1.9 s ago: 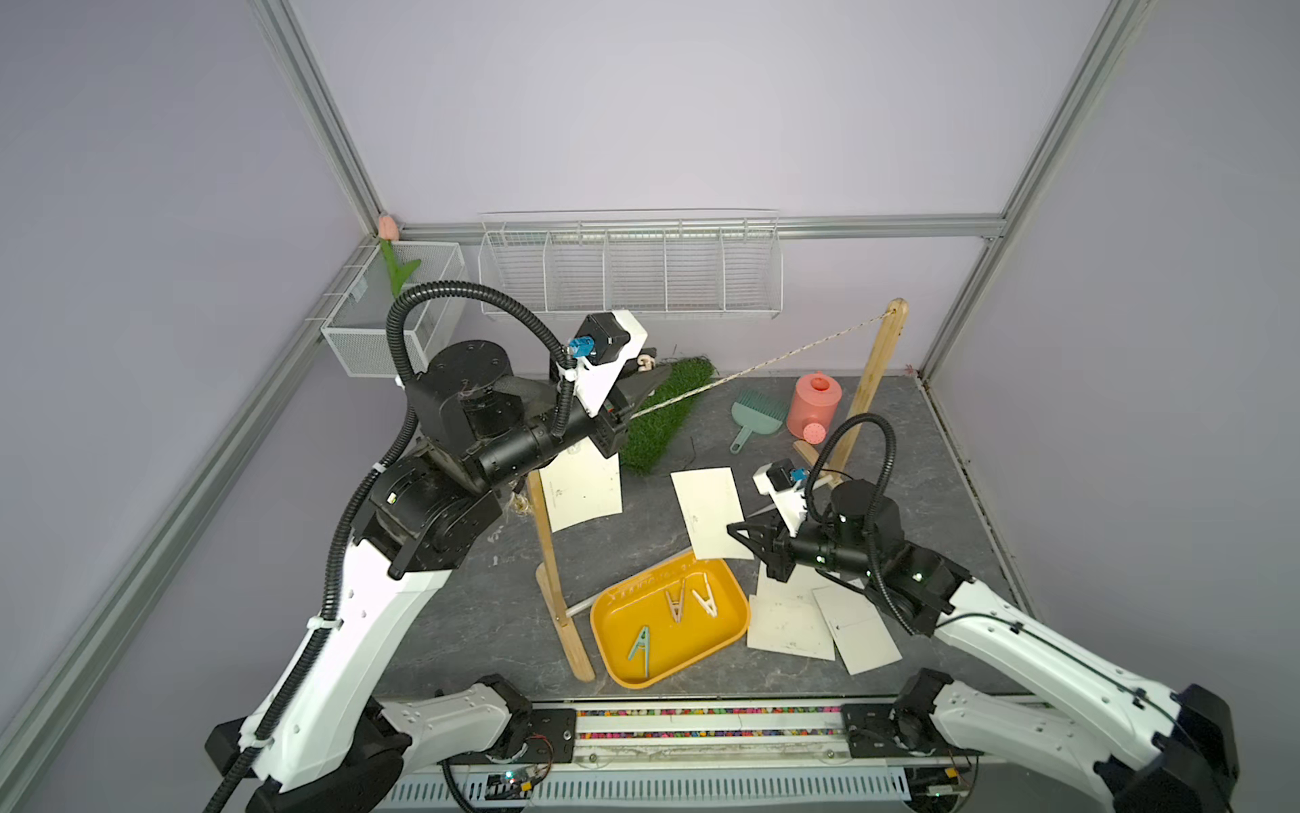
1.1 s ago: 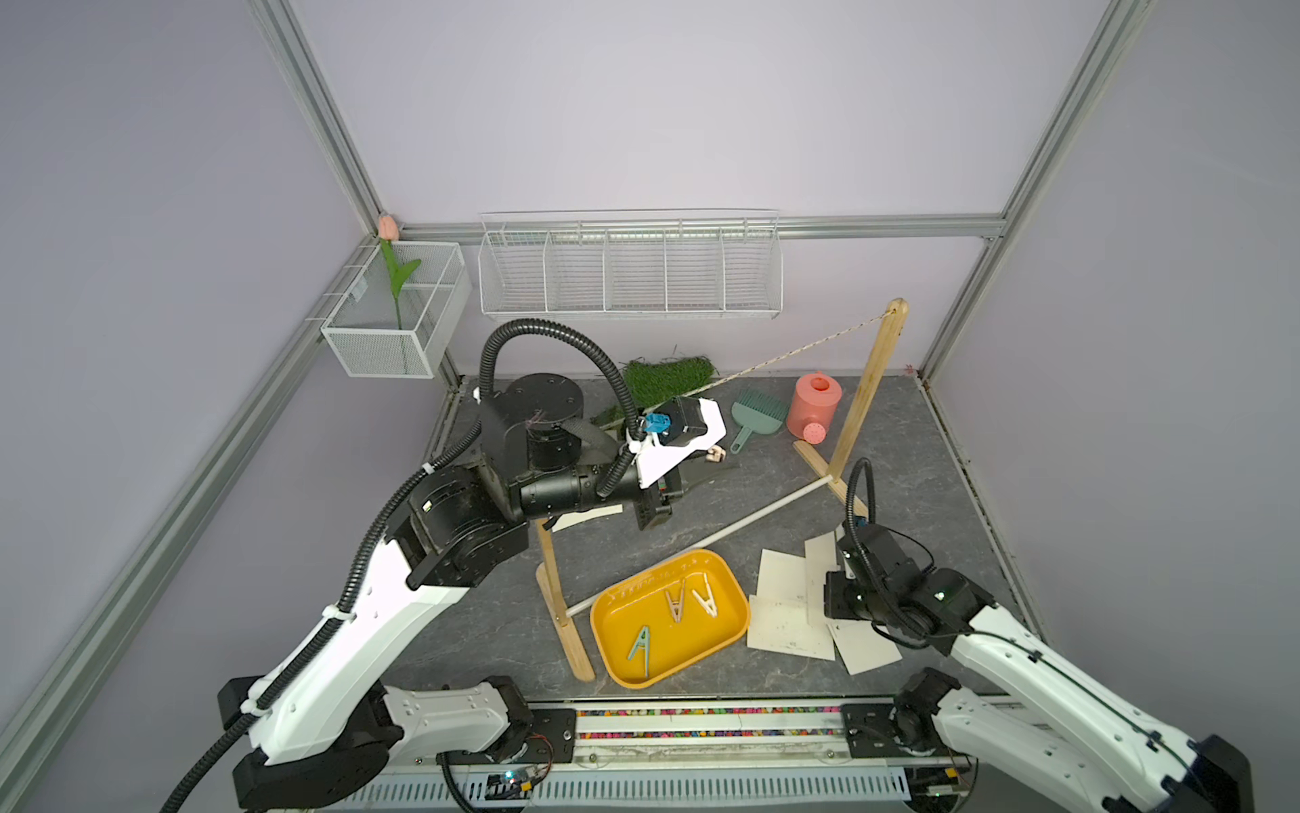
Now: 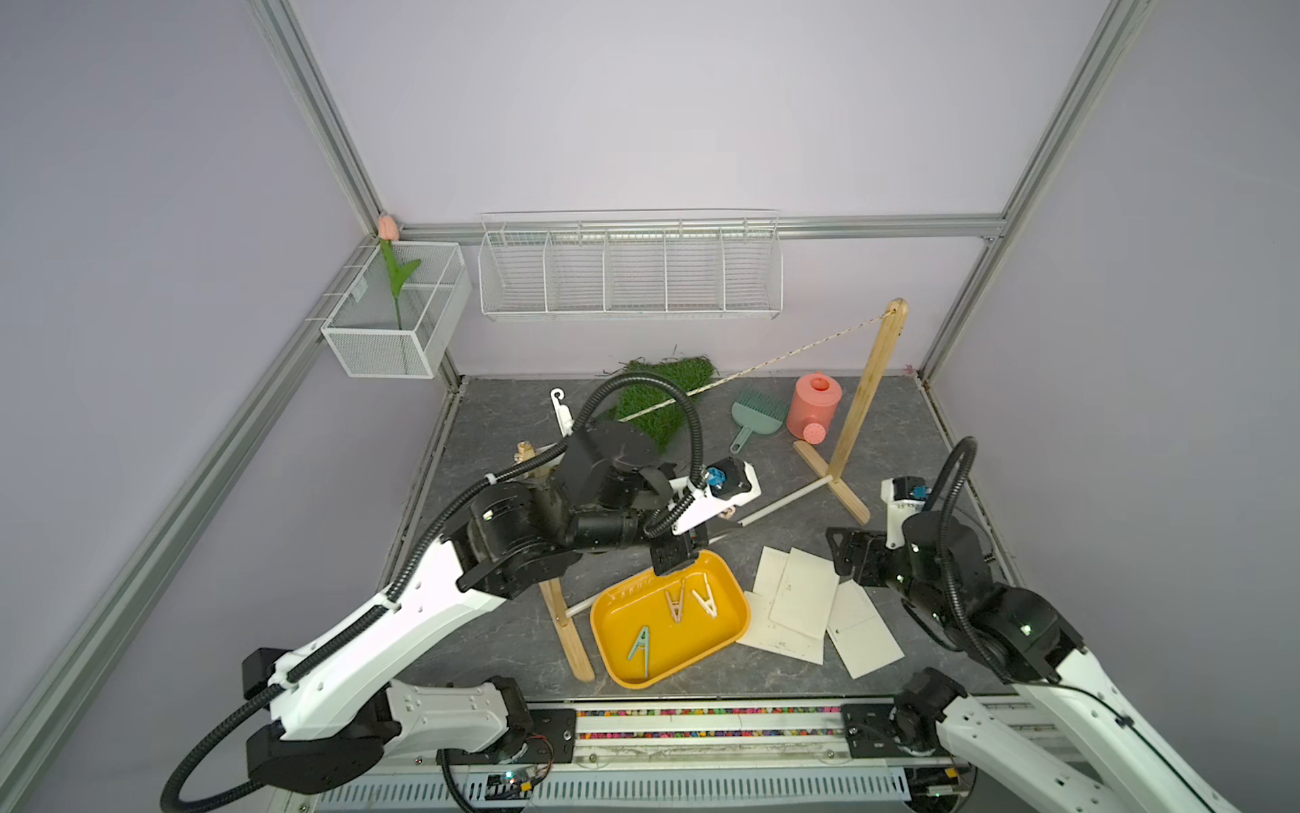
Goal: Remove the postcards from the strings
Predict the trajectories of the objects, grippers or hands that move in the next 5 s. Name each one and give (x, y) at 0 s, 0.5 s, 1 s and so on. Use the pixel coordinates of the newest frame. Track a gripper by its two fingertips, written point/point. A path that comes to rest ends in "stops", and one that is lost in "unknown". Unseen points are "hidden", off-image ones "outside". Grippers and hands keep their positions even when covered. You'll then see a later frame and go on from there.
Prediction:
pink clothespin: (727, 512) hidden hidden hidden (713, 620) stops
robot's left gripper: (732, 509)/(736, 524) (748, 557)/(751, 570) (733, 584)/(738, 596) (713, 550)/(737, 596) (675, 461)/(718, 539) (518, 386)/(589, 453) (523, 405)/(592, 467) (558, 381)/(621, 432) (536, 380)/(601, 421) (576, 396)/(622, 430) (574, 393)/(611, 421)
robot's right gripper: (827, 531)/(873, 535) (845, 521)/(891, 518) (871, 514)/(921, 512) (846, 509)/(898, 502) (775, 500)/(810, 473) (694, 520)/(702, 472) (645, 538)/(644, 482) (646, 542)/(643, 483) (649, 547)/(643, 487) (651, 552)/(642, 492) (630, 537)/(623, 484)

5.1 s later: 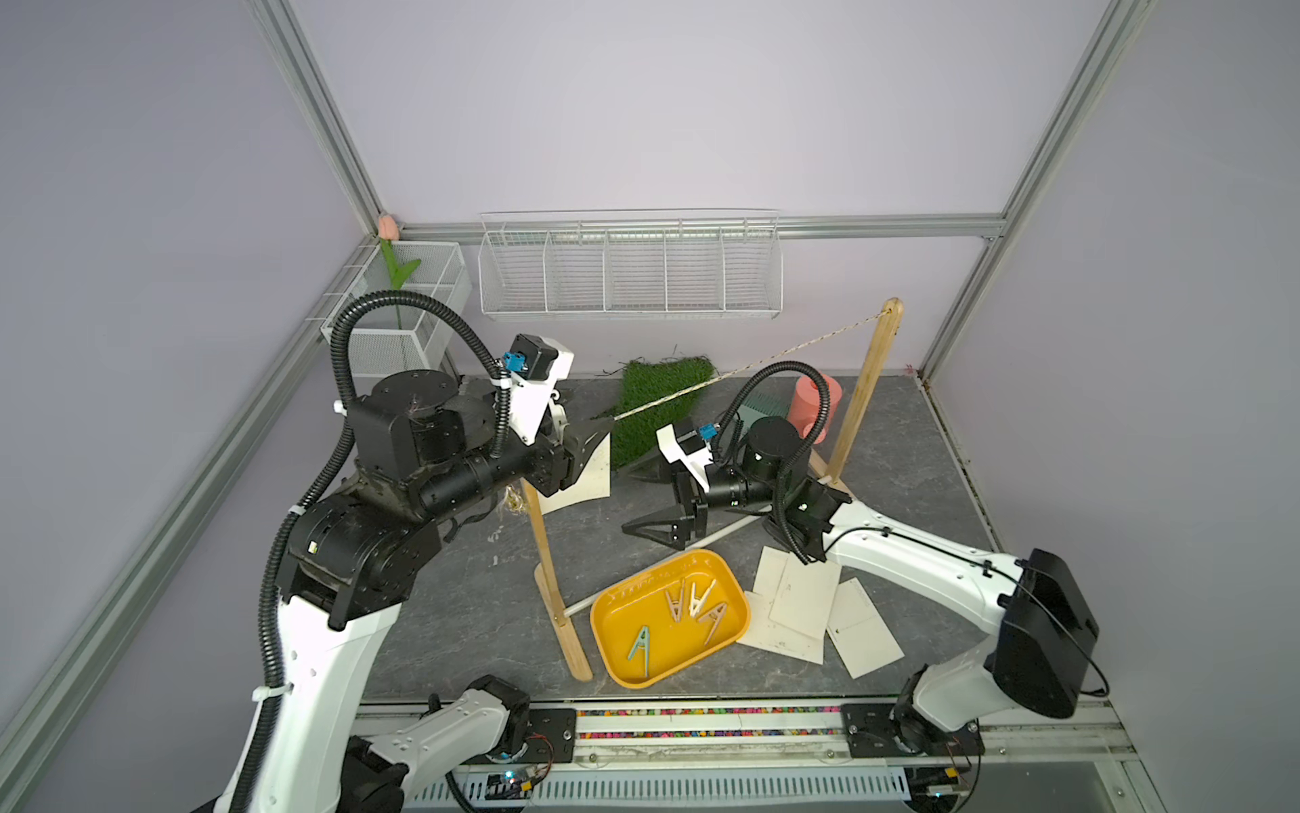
cream postcard: (573, 467) (575, 471) (578, 473) (579, 474) (581, 475) (581, 476) (590, 488) (610, 507) (678, 524) (734, 543) (762, 565)
white hooked clothespin: (557, 413) (557, 413) (557, 414) (557, 415) (557, 411) (557, 409) (558, 402) (560, 400) (572, 428) (579, 450) (580, 451)
robot's left gripper: (572, 394)/(609, 422) (561, 400)/(600, 429) (559, 400)/(598, 427) (557, 404)/(595, 430) (569, 412)/(585, 425) (571, 410)/(587, 422) (570, 401)/(587, 413) (572, 395)/(588, 407) (545, 384)/(607, 430) (467, 431)/(549, 481) (494, 454)/(565, 520)
robot's right gripper: (622, 528)/(616, 477) (593, 495)/(589, 454) (585, 479)/(585, 475) (585, 481)/(585, 479) (586, 483)/(585, 480) (586, 483)/(585, 480) (600, 492)/(600, 490) (622, 515)/(622, 513) (685, 540)/(686, 538) (770, 553)/(772, 552) (815, 591)/(817, 591)

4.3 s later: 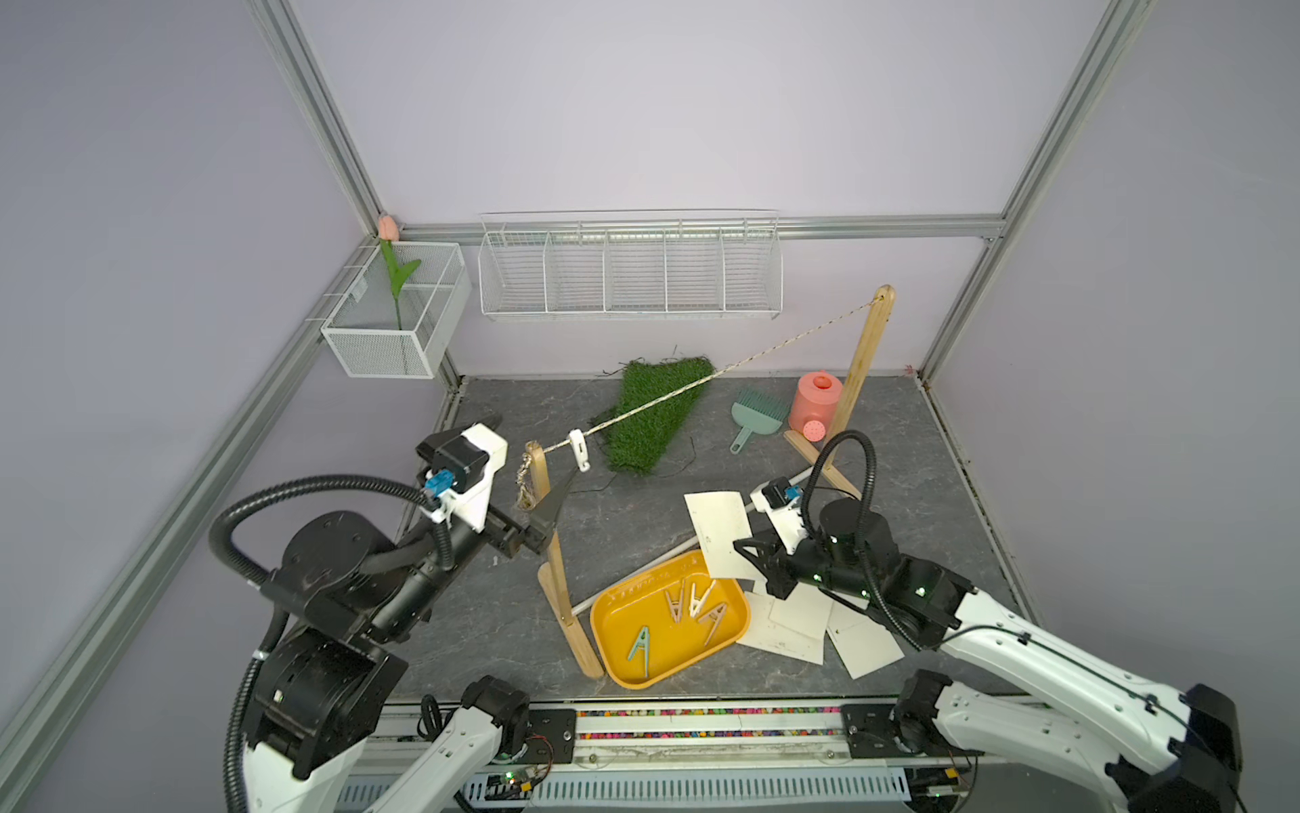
cream postcard: (723, 535) (751, 556) (778, 578) (800, 596) stops
robot's left gripper: (503, 414)/(575, 464) (468, 446)/(549, 502) (509, 461)/(575, 529) (455, 470)/(527, 508) (440, 514)/(510, 536) (447, 520)/(516, 541) (439, 530)/(509, 551) stops
robot's right gripper: (734, 545)/(735, 543) (810, 577)/(813, 577) (799, 597)/(832, 601) (752, 535)/(779, 510) (634, 481)/(627, 418) (596, 495)/(573, 422) (557, 489)/(546, 439) (553, 476)/(547, 450) (551, 474)/(547, 454) (553, 491)/(543, 441) (555, 478)/(546, 434)

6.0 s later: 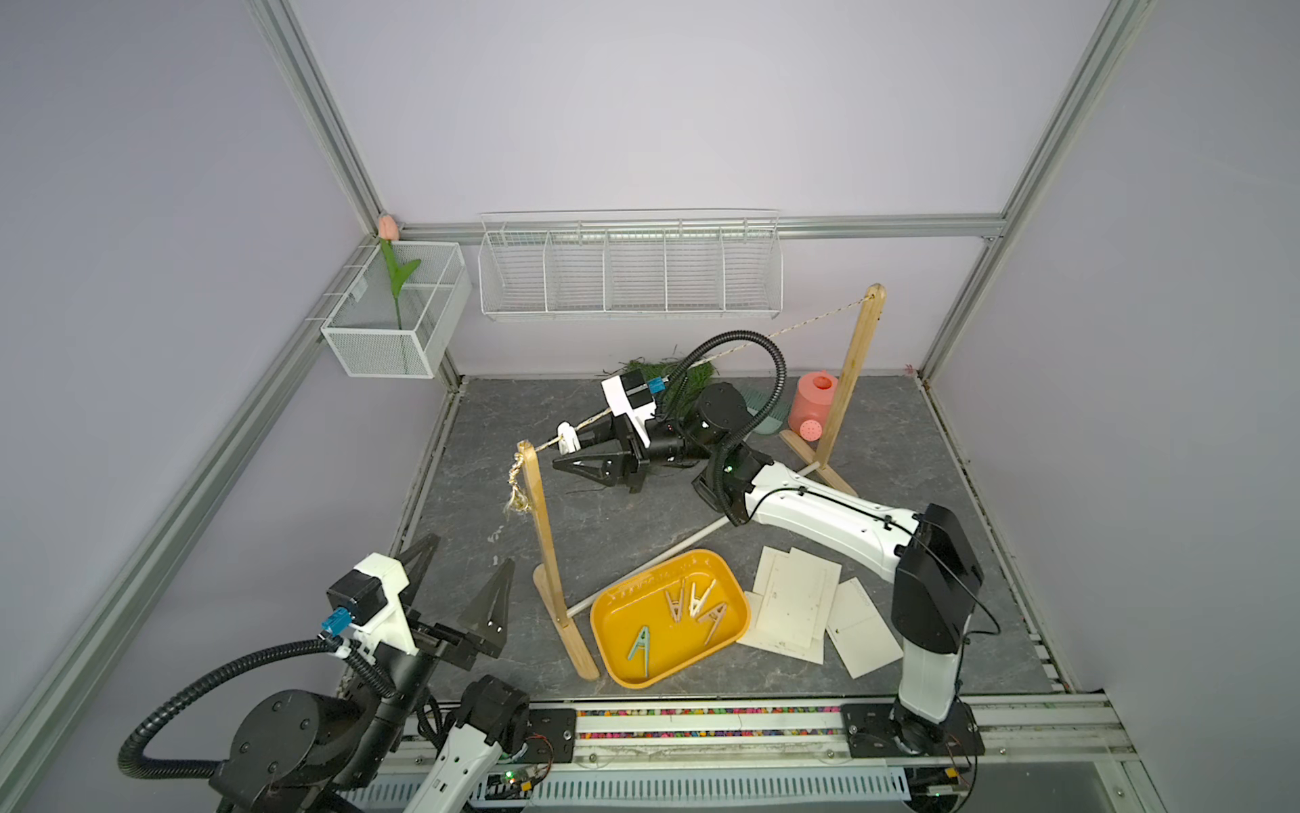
white hooked clothespin: (567, 439) (590, 470) (612, 502) (644, 578) (650, 618) stops
robot's left gripper: (438, 533)/(510, 556) (437, 534)/(510, 557) (437, 533)/(509, 557) (434, 526)/(508, 550) (363, 535)/(449, 519) (394, 517)/(473, 494) (415, 498)/(485, 473) (446, 509)/(502, 489) (470, 503)/(521, 487) (487, 492)/(537, 481) (487, 491)/(537, 481)
robot's right gripper: (553, 463)/(549, 445) (564, 480)/(562, 464) (602, 520)/(602, 504) (647, 598)/(649, 582) (655, 606)/(663, 569) (741, 528)/(770, 503) (856, 482)/(889, 493) (883, 476)/(921, 485) (851, 486)/(887, 484) stops

